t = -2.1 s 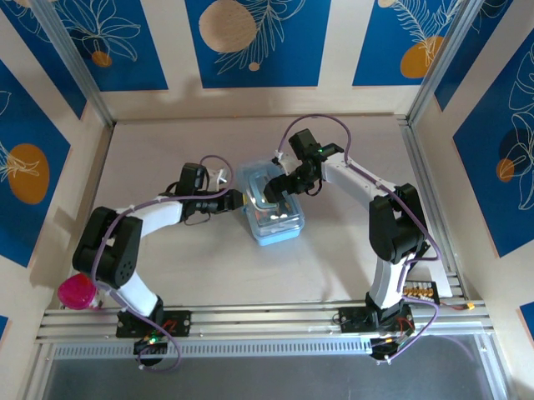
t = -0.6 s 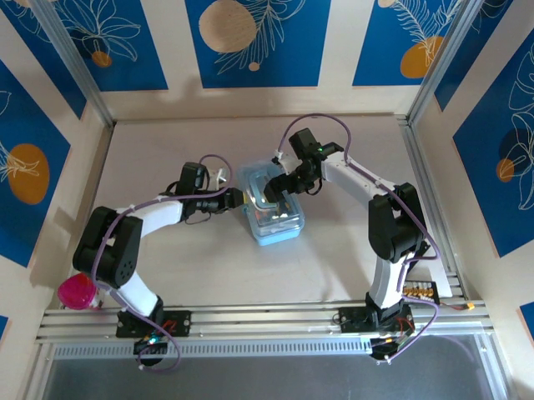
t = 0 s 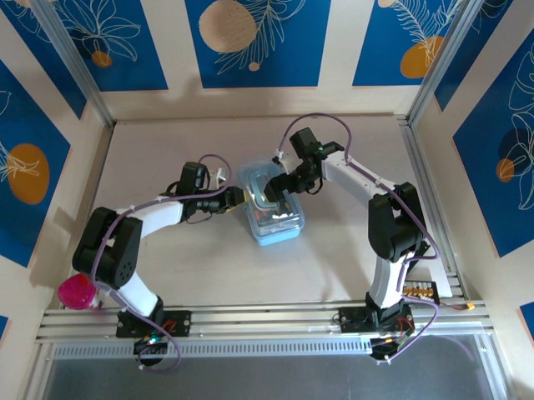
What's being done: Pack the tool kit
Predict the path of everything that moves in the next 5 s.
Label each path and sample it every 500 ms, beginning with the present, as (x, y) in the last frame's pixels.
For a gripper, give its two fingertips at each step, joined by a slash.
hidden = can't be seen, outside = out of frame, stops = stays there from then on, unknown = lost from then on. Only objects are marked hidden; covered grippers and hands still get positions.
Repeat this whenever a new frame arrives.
robot's left gripper: (241, 202)/(248, 199) (241, 200)/(247, 197) (237, 200)/(244, 198) (237, 205)/(244, 203) (239, 204)/(246, 202) (233, 210)/(241, 208) (233, 213)/(241, 211) (236, 209)/(239, 208) (232, 208)/(239, 207) (231, 202)/(240, 200) (235, 198)/(243, 196)

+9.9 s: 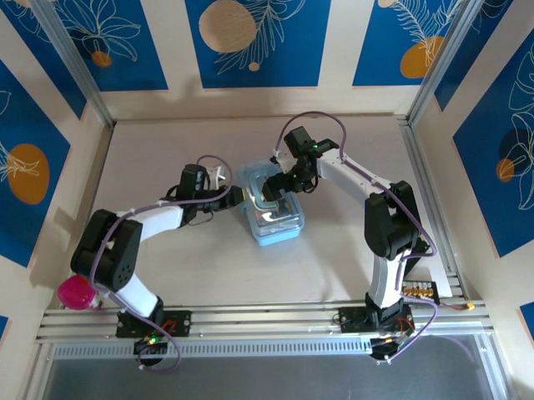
robot's left gripper: (240, 199)/(246, 197) (241, 200)/(247, 198) (243, 194)/(247, 193) (244, 191)/(247, 189) (241, 192)/(246, 189) (241, 193)/(246, 190) (242, 193)/(246, 190) (242, 193)/(246, 189) (244, 192)/(249, 188) (227, 186)/(244, 182) (149, 185)/(180, 181)
robot's right gripper: (269, 202)/(290, 194) (268, 202)/(289, 194) (268, 199)/(290, 193) (268, 196)/(291, 192) (268, 195)/(291, 191) (269, 195)/(291, 191) (269, 194)/(291, 191) (268, 194)/(290, 191) (269, 194)/(291, 191) (273, 187)/(296, 186) (338, 178)/(366, 178)

